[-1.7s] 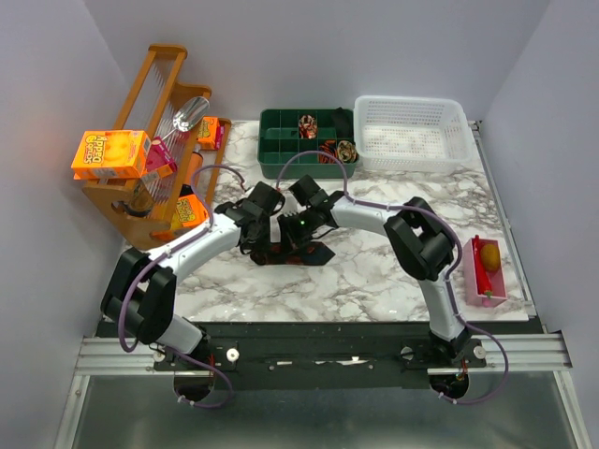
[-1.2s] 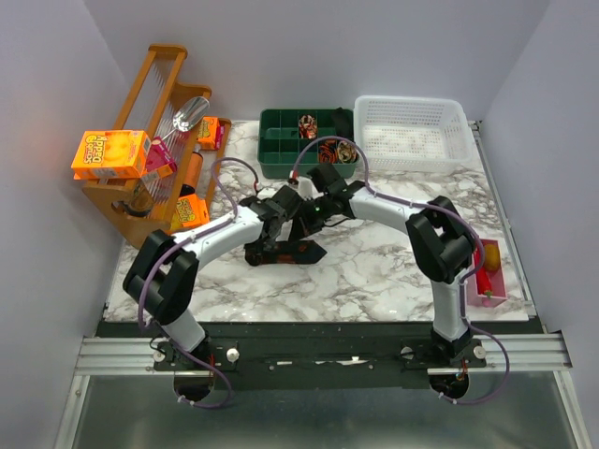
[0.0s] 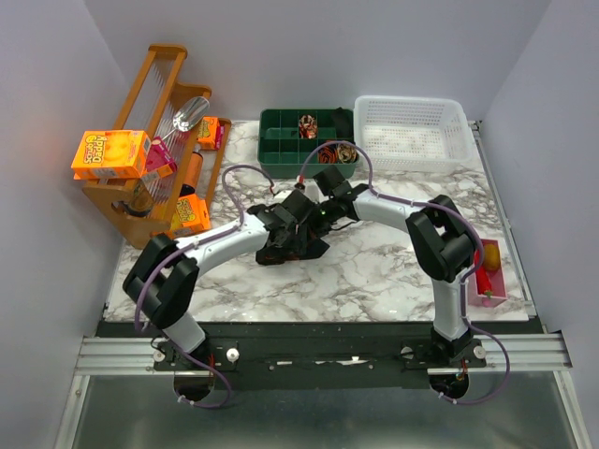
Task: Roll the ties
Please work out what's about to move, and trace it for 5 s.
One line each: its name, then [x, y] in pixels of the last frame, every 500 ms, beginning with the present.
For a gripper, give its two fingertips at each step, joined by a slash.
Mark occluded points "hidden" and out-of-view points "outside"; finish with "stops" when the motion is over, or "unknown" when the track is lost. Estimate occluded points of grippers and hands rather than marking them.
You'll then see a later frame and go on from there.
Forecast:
robot's left gripper: [269, 249]/[295, 250] [243, 252]/[269, 244] [252, 255]/[275, 245] [263, 254]/[263, 254] [275, 277]/[275, 277] [278, 262]/[278, 262] [279, 257]/[279, 257] [281, 256]/[281, 256] [258, 251]/[281, 246] [258, 234]/[279, 227] [270, 241]/[287, 235]
robot's right gripper: [298, 245]/[298, 245] [294, 245]/[294, 245] [295, 255]/[295, 255] [295, 256]/[295, 256] [295, 257]/[295, 257] [296, 258]/[296, 258] [295, 259]/[295, 259] [295, 260]/[295, 260] [295, 248]/[295, 248] [288, 240]/[288, 240] [293, 246]/[293, 246]

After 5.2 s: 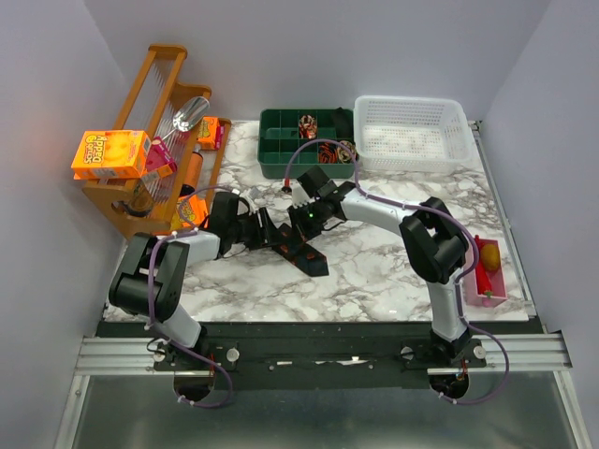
dark tie with orange pattern: [299, 250] [295, 250] [286, 250] [267, 251] [268, 252] [274, 254] [272, 253] [278, 253] [283, 248] [281, 243] [256, 248]
robot's left gripper: [277, 242]/[287, 239] [275, 239]/[282, 238] [262, 241]/[272, 241] [243, 240]/[253, 240] [246, 243]/[255, 244] [262, 245]/[271, 247] [256, 248]/[264, 250] [241, 254]/[248, 257] [252, 253]/[268, 260] [260, 249]/[282, 256] [245, 232]/[275, 230]
robot's right gripper: [293, 246]/[293, 246] [292, 245]/[292, 245] [297, 234]/[297, 234] [316, 235]/[316, 235] [316, 237]/[316, 237] [319, 241]/[319, 241] [321, 240]/[321, 240] [323, 241]/[323, 241] [323, 241]/[323, 241] [322, 242]/[322, 242] [293, 234]/[298, 232]

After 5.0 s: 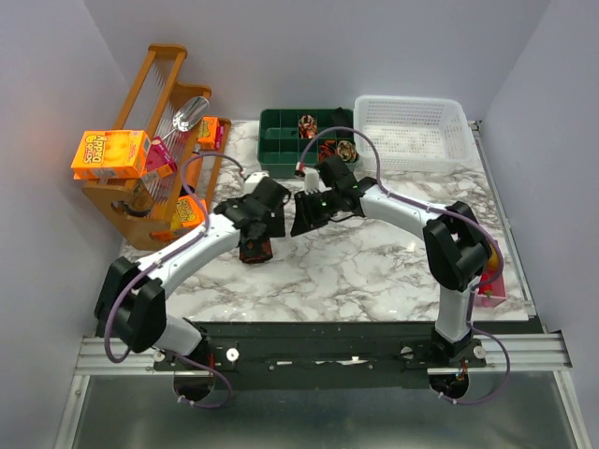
dark tie with orange pattern: [256, 248] [256, 250] [257, 249] [261, 247] [264, 245] [269, 241] [282, 235] [287, 231] [289, 228] [287, 231] [286, 233]
robot's left gripper: [245, 232]/[275, 230] [233, 251]/[259, 242] [241, 250]/[263, 240] [248, 250]/[266, 239] [257, 246]/[271, 238] [265, 241]/[277, 235] [277, 237]/[284, 231] [282, 230]/[288, 226] [285, 225]/[289, 221] [286, 225]/[289, 221] [284, 230]/[289, 224]
robot's right gripper: [292, 234]/[298, 232] [262, 255]/[277, 250] [262, 258]/[276, 255] [262, 256]/[274, 254] [266, 254]/[275, 253] [274, 249]/[283, 249] [291, 231]/[301, 232] [298, 217]/[307, 217] [298, 219]/[305, 219] [291, 228]/[297, 227] [290, 231]/[295, 230]

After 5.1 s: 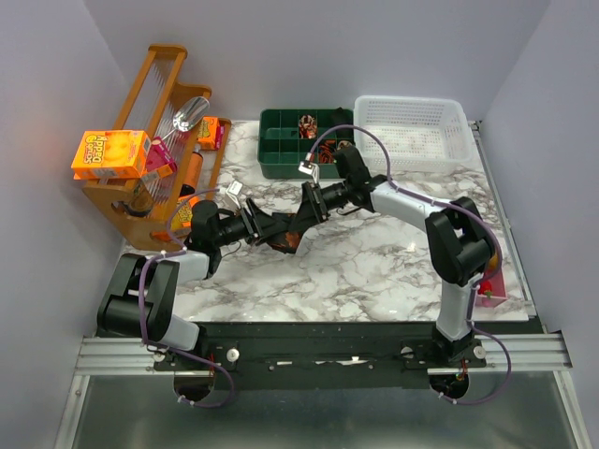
dark tie with orange pattern: [285, 234] [284, 236] [282, 241] [278, 226] [285, 185] [302, 137] [312, 136] [314, 137] [315, 141] [313, 150] [310, 162]
robot's left gripper: [284, 230]/[289, 224] [284, 230]/[289, 224] [283, 232]/[289, 225] [258, 212]/[277, 201] [236, 207]/[260, 196] [237, 219]/[260, 208] [237, 222]/[261, 211] [240, 205]/[264, 196] [240, 206]/[264, 197] [239, 211]/[264, 202] [239, 214]/[264, 205]
robot's right gripper: [290, 231]/[295, 230] [284, 241]/[289, 242] [282, 247]/[283, 248] [278, 239]/[279, 240] [286, 160]/[288, 161] [301, 132]/[305, 133] [309, 133]/[313, 134] [310, 133]/[314, 133] [312, 137]/[317, 138] [309, 145]/[314, 146] [306, 157]/[311, 156]

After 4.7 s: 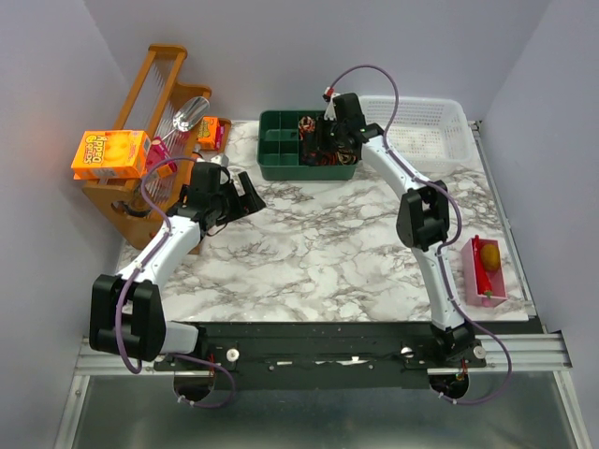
dark tie with orange pattern: [311, 152] [310, 170] [309, 186] [308, 199] [308, 204] stops
green compartment tray: [307, 145] [306, 161] [304, 176] [303, 187] stops
robot's left gripper: [239, 213]/[264, 204] [239, 214]/[263, 204] [239, 214]/[263, 205] [239, 216]/[264, 207] [240, 218]/[264, 208] [240, 218]/[264, 208] [240, 217]/[264, 208] [240, 220]/[264, 211] [240, 220]/[265, 211] [246, 221]/[270, 213] [247, 222]/[272, 214]
robot's right gripper: [308, 149]/[313, 149] [306, 168]/[311, 168] [306, 188]/[310, 187] [303, 201]/[307, 200] [300, 209]/[305, 207] [296, 205]/[316, 198] [304, 205]/[312, 202] [303, 204]/[308, 202] [300, 206]/[306, 204] [288, 186]/[306, 179] [295, 196]/[301, 194]

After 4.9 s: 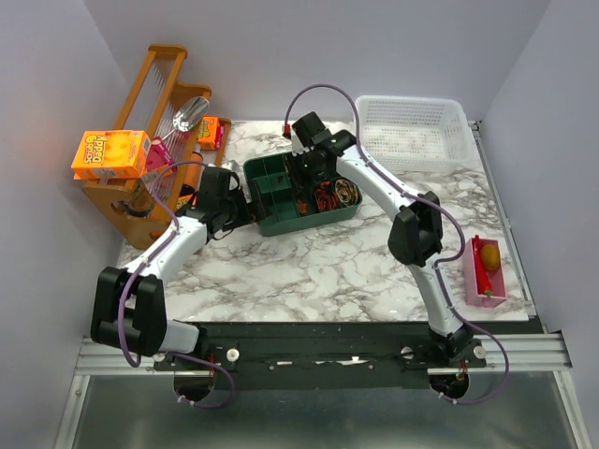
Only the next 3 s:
dark tie with orange pattern: [305, 204] [305, 203] [304, 203] [303, 199] [299, 174] hidden [306, 150]
green compartment tray: [302, 191] [302, 191] [302, 190] [302, 187] [301, 163] [304, 145] [307, 141]
robot's left gripper: [246, 221]/[271, 213] [252, 219]/[277, 213] [282, 228]/[294, 227] [297, 233]/[297, 233] [311, 200]/[311, 200] [326, 170]/[327, 170] [314, 177]/[336, 173]
robot's right gripper: [293, 194]/[302, 190] [298, 202]/[302, 200] [288, 172]/[309, 164] [306, 175]/[329, 169] [326, 167]/[352, 162] [327, 173]/[353, 168] [331, 168]/[360, 162]

